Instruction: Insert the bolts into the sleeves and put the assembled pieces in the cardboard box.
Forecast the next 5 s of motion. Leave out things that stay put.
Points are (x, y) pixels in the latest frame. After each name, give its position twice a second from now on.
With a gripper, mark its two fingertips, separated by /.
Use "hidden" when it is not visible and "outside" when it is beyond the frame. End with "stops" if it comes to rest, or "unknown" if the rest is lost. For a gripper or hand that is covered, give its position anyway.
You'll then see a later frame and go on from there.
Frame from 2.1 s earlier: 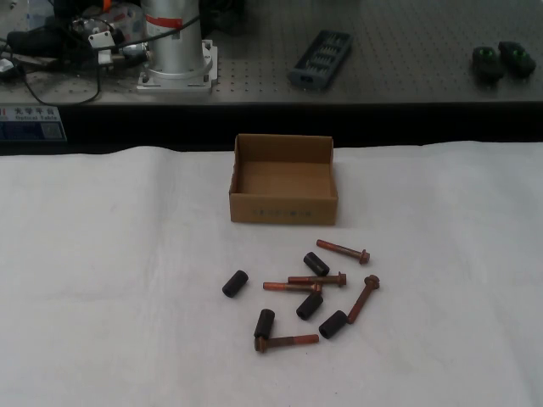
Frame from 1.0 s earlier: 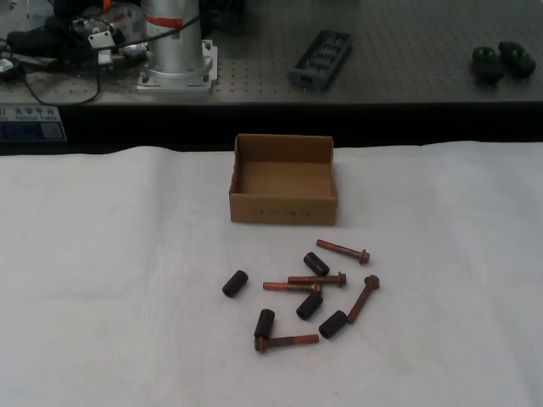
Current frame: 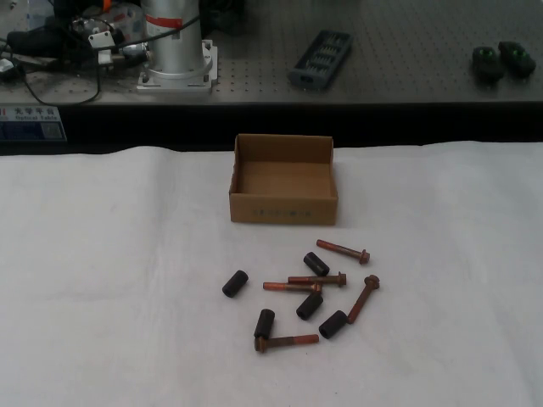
robot's right gripper: outside outside outside outside outside outside (389, 277)/(393, 279) (383, 264)/(388, 265) (355, 266)/(380, 273) (357, 265)/(378, 273) (354, 282)/(374, 291)

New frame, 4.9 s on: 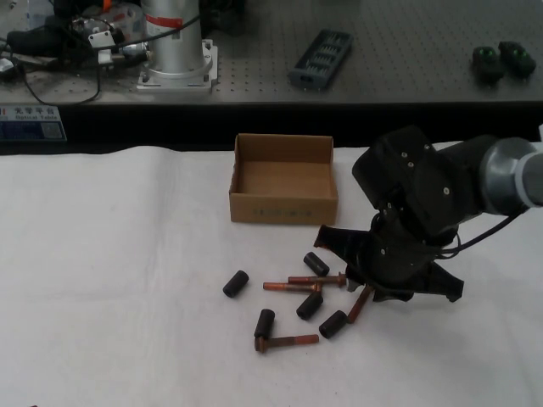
copper bolt: (364, 298) (361, 298) (365, 301) (378, 293) (429, 302) (504, 356) (529, 337) stops
black sleeve: (235, 283) (235, 283) (235, 283) (235, 283) (235, 283) (235, 283) (235, 283) (235, 283) (238, 284) (242, 284) (248, 284)
robot's left gripper: outside outside outside outside (32, 392)/(33, 392) (142, 320)/(145, 321) (214, 259)/(236, 263) (216, 266)/(234, 281) (233, 285)/(249, 303) (233, 281)/(248, 299) (237, 283)/(245, 292)
robot's right gripper: (356, 284)/(377, 293) (352, 288)/(372, 297) (364, 295)/(368, 297) (377, 278)/(382, 278) (431, 293)/(437, 293) (509, 332)/(515, 332) (530, 325)/(536, 324) stops

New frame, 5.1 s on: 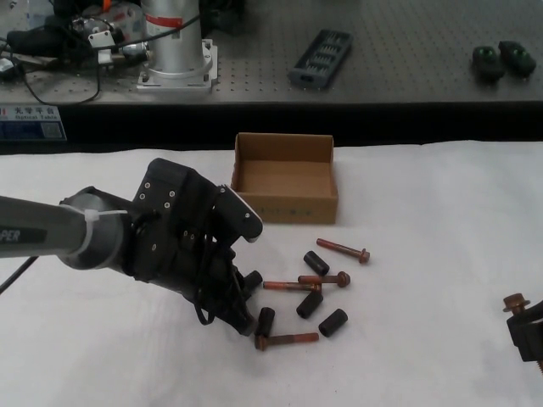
copper bolt: (529, 337) (494, 318) (458, 299) (349, 224) (314, 164) (302, 149) (291, 142) (294, 140) (292, 133) (297, 132) (300, 166)
black sleeve: (249, 284) (246, 279) (242, 273) (264, 263) (275, 241) (277, 227) (277, 216) (277, 201) (269, 191) (261, 186) (262, 186)
robot's left gripper: (237, 281)/(245, 291) (228, 261)/(237, 270) (231, 272)/(241, 280) (251, 272)/(260, 280) (262, 251)/(269, 258) (261, 244)/(269, 251) (263, 231)/(271, 237) (258, 211)/(267, 216) (251, 201)/(261, 206) (247, 198)/(258, 202) (247, 198)/(258, 202)
robot's right gripper: (530, 325)/(536, 324) (530, 325)/(536, 324) (477, 288)/(482, 286) (324, 171)/(327, 174) (304, 136)/(306, 139) (278, 132)/(280, 136) (292, 121)/(294, 125) (294, 118)/(296, 122) (298, 108)/(300, 112) (300, 104)/(302, 108) (301, 148)/(304, 151)

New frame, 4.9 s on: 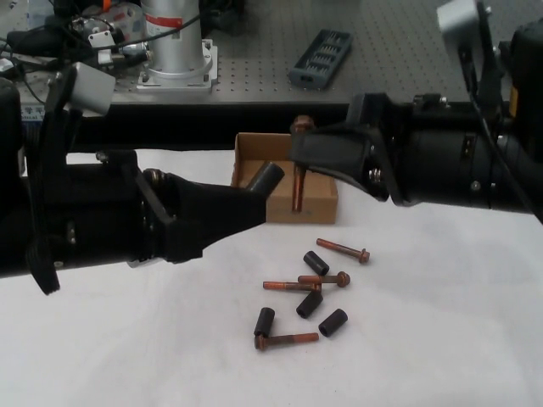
copper bolt: (300, 164) (301, 171) (317, 193) (330, 208) (335, 213) (339, 217) (339, 217) (339, 217) (344, 212) (349, 202) (348, 194)
black sleeve: (261, 186) (248, 224) (223, 323) (213, 373) (213, 374) (213, 375) (213, 374) (212, 373) (229, 357) (270, 302) (304, 246)
robot's left gripper: (247, 198)/(258, 202) (244, 241)/(254, 245) (211, 339)/(222, 346) (207, 381)/(218, 388) (207, 366)/(230, 382) (213, 352)/(229, 369) (211, 363)/(227, 380) (218, 365)/(227, 375) (230, 350)/(239, 359) (288, 286)/(295, 293) (314, 204)/(321, 205)
robot's right gripper: (300, 142)/(304, 145) (297, 145)/(300, 148) (317, 182)/(320, 184) (335, 194)/(338, 196) (335, 195)/(338, 197) (335, 195)/(339, 197) (335, 195)/(339, 197) (335, 195)/(339, 197) (345, 188)/(349, 190) (346, 183)/(349, 185) (351, 157)/(354, 158)

